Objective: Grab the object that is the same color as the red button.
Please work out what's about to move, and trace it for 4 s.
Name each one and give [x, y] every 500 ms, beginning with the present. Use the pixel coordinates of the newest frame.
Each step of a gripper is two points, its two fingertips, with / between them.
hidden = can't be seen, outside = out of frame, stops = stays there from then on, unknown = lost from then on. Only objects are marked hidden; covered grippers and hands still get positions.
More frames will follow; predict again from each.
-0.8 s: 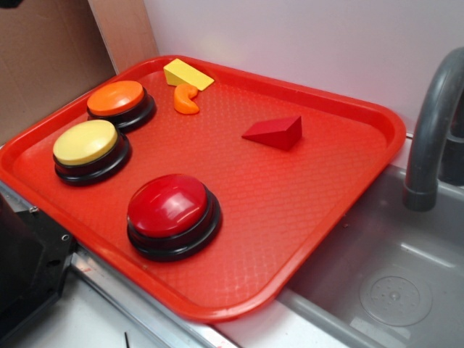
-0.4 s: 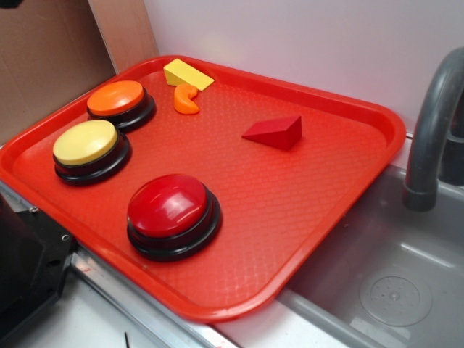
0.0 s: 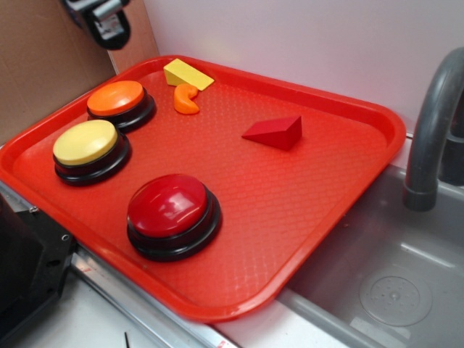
red wedge block: [278, 133] [278, 133] [278, 133] [278, 133] [278, 133] [277, 133] [273, 134] [219, 109] [168, 83]
robot's right gripper: [104, 32]/[124, 44] [175, 50]/[195, 66] [190, 69]/[204, 87] [238, 92]/[233, 125] [273, 98]/[268, 133] [302, 110]/[295, 148] [302, 125]/[297, 154] [258, 99]/[264, 126] [163, 61]/[189, 75]

